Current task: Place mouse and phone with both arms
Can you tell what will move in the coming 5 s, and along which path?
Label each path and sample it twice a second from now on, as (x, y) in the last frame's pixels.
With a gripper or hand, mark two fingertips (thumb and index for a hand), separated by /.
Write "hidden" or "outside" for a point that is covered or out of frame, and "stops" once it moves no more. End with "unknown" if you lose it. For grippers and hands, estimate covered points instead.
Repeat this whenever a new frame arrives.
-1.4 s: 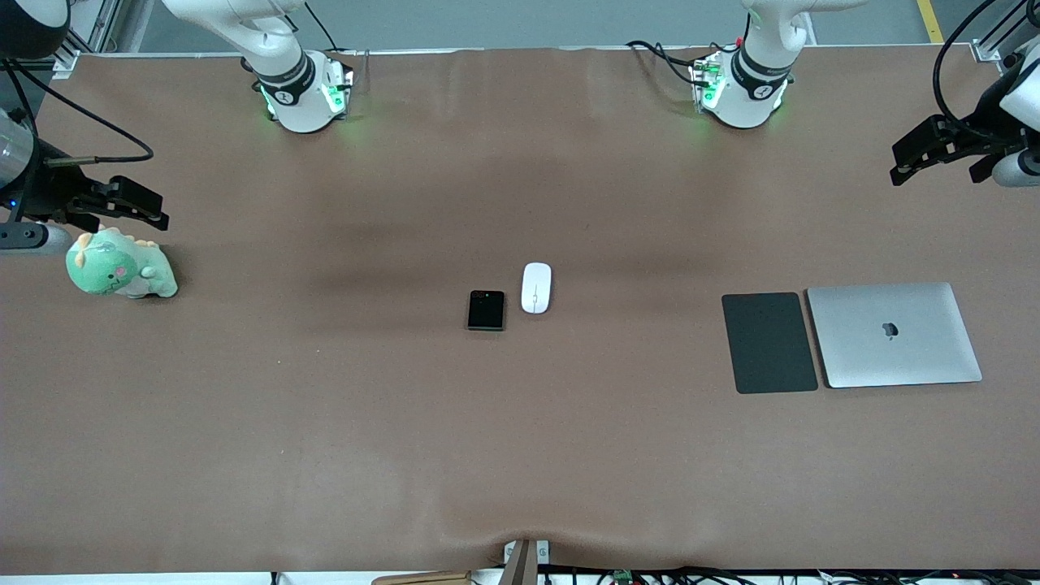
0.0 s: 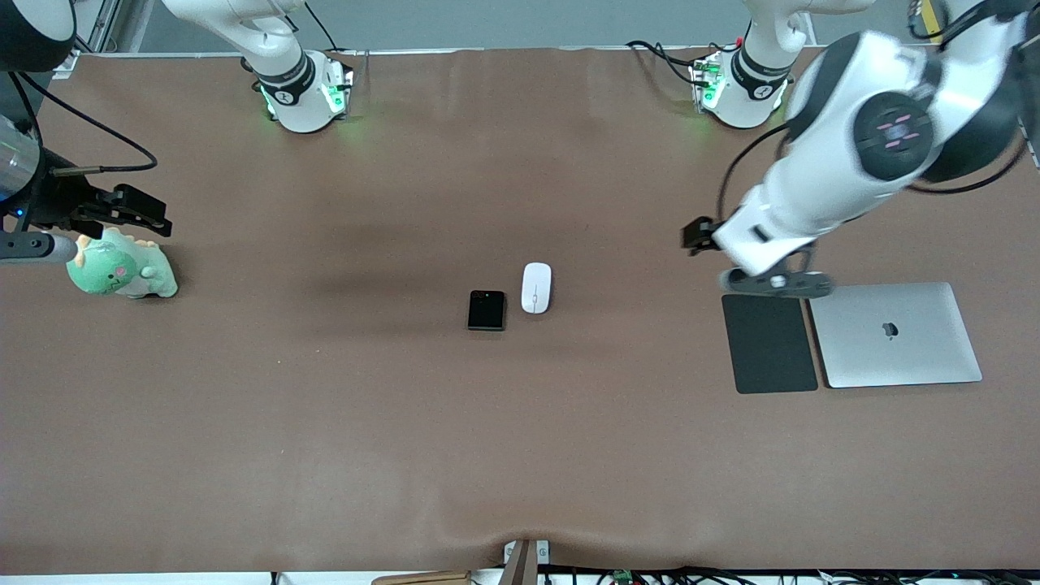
white computer mouse: (536, 288) (536, 288) (536, 288) (537, 288) (547, 303) (558, 319) (564, 327) hidden (770, 346) stops
robot's left gripper: (697, 249)/(755, 253) (576, 268)/(625, 275) (528, 281)/(571, 283) (516, 280)/(558, 282) (521, 285)/(556, 287) (530, 301)/(557, 303) (588, 345)/(618, 342) (684, 365)/(716, 359) (740, 360)/(772, 354) (763, 356)/(792, 350) (758, 352)/(786, 346)
robot's right gripper: (106, 233)/(168, 231) (108, 236)/(170, 233) (114, 238)/(177, 234) (116, 240)/(178, 237) (124, 245)/(186, 241) (126, 247)/(188, 243) (127, 249)/(189, 244) (176, 263)/(237, 257) (304, 301)/(357, 293) (390, 321)/(437, 314) (434, 319)/(477, 317)

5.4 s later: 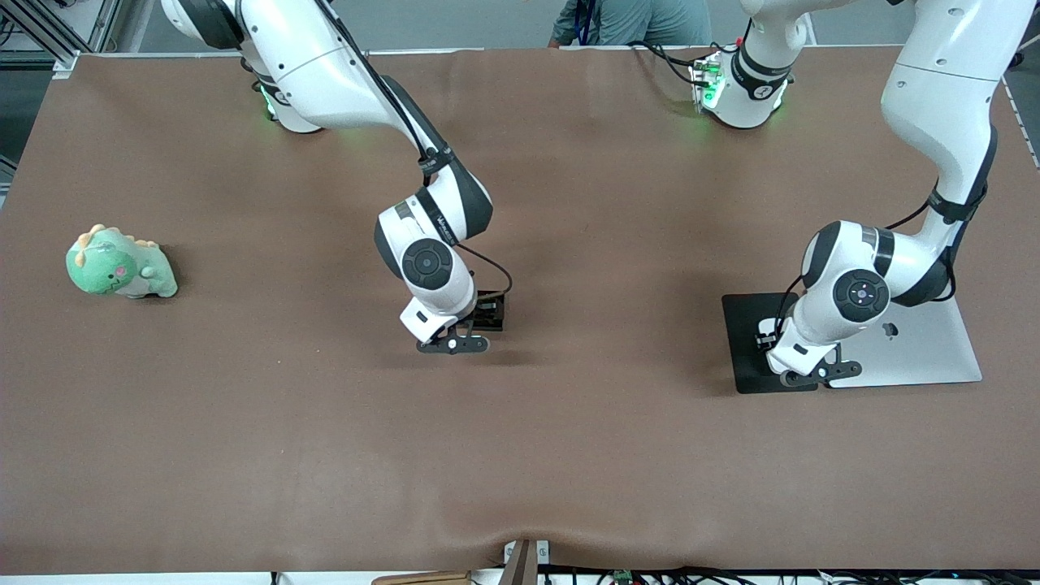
small black phone: (486, 310) (486, 310) (486, 310) (478, 322) (375, 343) (247, 352) (206, 336) (203, 322) stops
person's hand: outside outside (518, 47)/(502, 47) (544, 44)/(533, 47) (558, 39)/(550, 45) (557, 32)/(549, 40) (566, 22)/(561, 33) (569, 13)/(566, 26) (569, 12)/(565, 24) (568, 12)/(564, 24) (562, 10)/(556, 23)
robot's left gripper: (764, 349)/(792, 345) (762, 350)/(790, 346) (753, 352)/(795, 346) (770, 365)/(820, 358) (848, 319)/(911, 305) (907, 254)/(981, 248) (925, 216)/(1003, 216) (894, 184)/(969, 184) (896, 176)/(970, 174) stops
robot's right gripper: (448, 318)/(490, 317) (465, 314)/(507, 314) (466, 314)/(507, 313) (469, 323)/(503, 323) (385, 343)/(424, 344) (218, 355)/(255, 356) (196, 340)/(231, 342) (185, 323)/(217, 325) (175, 327)/(214, 327) (134, 322)/(184, 316) (107, 253)/(163, 248)

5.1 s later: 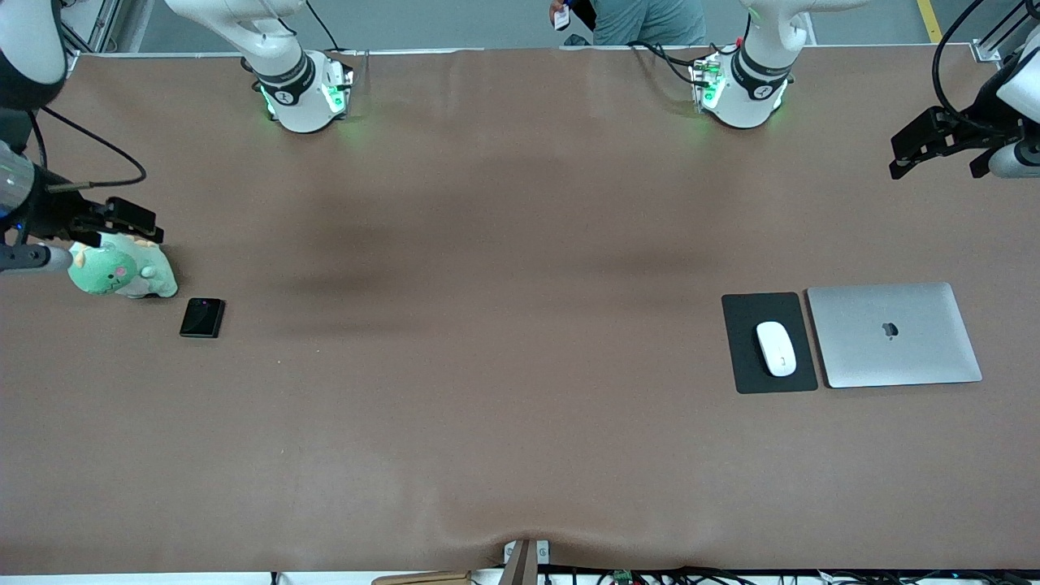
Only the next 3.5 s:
robot's right gripper: (103, 241)/(160, 237) (74, 219)/(135, 216) stops

